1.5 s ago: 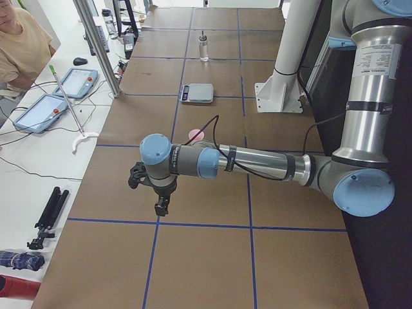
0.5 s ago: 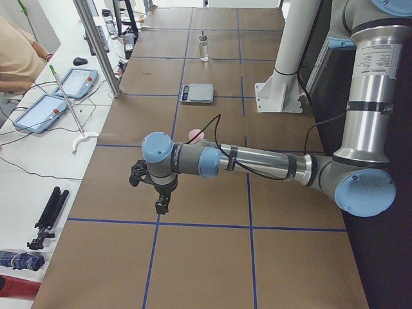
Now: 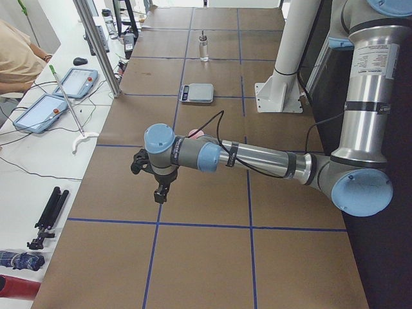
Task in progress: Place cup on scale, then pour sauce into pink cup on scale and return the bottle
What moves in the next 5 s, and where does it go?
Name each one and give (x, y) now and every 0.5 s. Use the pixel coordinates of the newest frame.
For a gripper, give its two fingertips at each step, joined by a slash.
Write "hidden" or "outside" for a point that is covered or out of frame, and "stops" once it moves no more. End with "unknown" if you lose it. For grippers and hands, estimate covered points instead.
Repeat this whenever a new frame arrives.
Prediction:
pink cup: (196, 139) (196, 139) (196, 139) (196, 139) (196, 139) (197, 131) (197, 120) (198, 109) (200, 93) (200, 86) (198, 86)
robot's left gripper: (166, 193)/(175, 174) (186, 156)/(192, 139) (189, 144)/(195, 130) (190, 146)/(195, 132) (191, 148)/(196, 136) (191, 148)/(196, 138) (195, 141)/(195, 140) (195, 115)/(196, 114) (200, 93)/(200, 92) (200, 88)/(200, 87) (198, 88)/(198, 88)

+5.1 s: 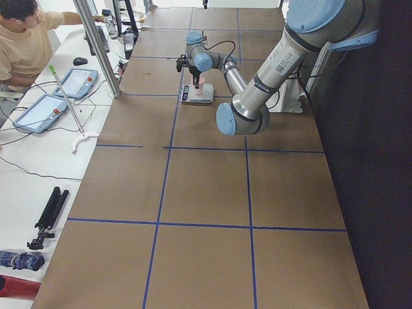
robot's left gripper: (198, 88)/(198, 88) (198, 90)/(199, 85) (200, 88)/(202, 80) (201, 95)/(202, 86) (197, 96)/(199, 87) (188, 98)/(190, 89) (184, 98)/(186, 88) stops
robot's right gripper: (207, 10)/(206, 6) (207, 10)/(206, 6) (206, 13)/(204, 10) (204, 28)/(202, 24) (211, 36)/(208, 32) (220, 44)/(217, 41) (221, 53)/(219, 49) (213, 51)/(214, 46) (212, 52)/(213, 45) (211, 53)/(211, 46) (209, 55)/(210, 49)

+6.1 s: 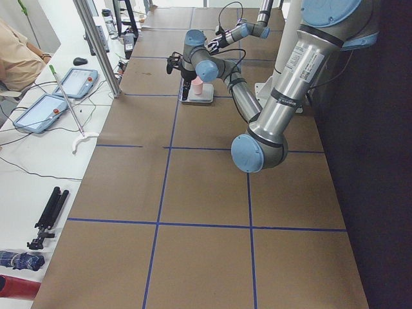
robot's left gripper: (185, 98)/(188, 87) (185, 98)/(188, 87) (186, 98)/(188, 87) (186, 98)/(188, 87) (186, 97)/(188, 86) (187, 98)/(189, 87) (188, 102)/(192, 91) (188, 106)/(192, 95) stops
robot's right gripper: (207, 55)/(208, 48) (205, 54)/(206, 47) (204, 55)/(205, 48) (203, 55)/(204, 49) (202, 54)/(203, 50) (198, 51)/(199, 46) (195, 56)/(196, 50) (193, 60)/(193, 53) stops

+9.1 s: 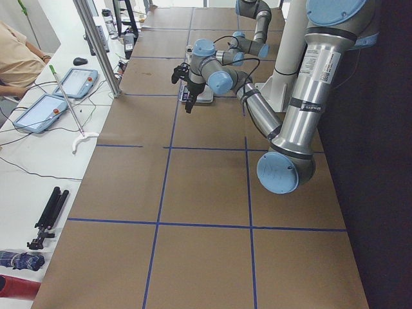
robot's right gripper: (191, 58)/(189, 50) (191, 57)/(188, 50) (191, 56)/(188, 49) (190, 56)/(188, 48) (191, 58)/(189, 49) (191, 62)/(190, 52) (192, 65)/(191, 55) (194, 66)/(193, 58) (195, 63)/(195, 56) (196, 62)/(195, 55) (197, 59)/(196, 53)

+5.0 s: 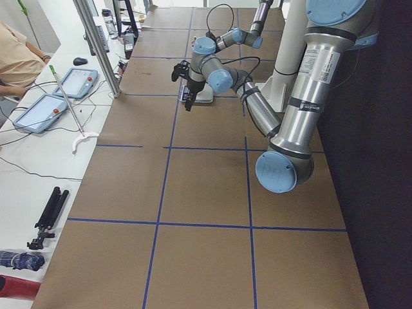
robot's right gripper: (197, 59)/(196, 53) (197, 58)/(197, 53) (198, 56)/(198, 51) (197, 56)/(197, 51) (197, 56)/(197, 51) (197, 57)/(197, 52) (198, 57)/(198, 51) (200, 58)/(199, 51) (204, 56)/(203, 48) (209, 55)/(208, 48) (215, 52)/(213, 45)

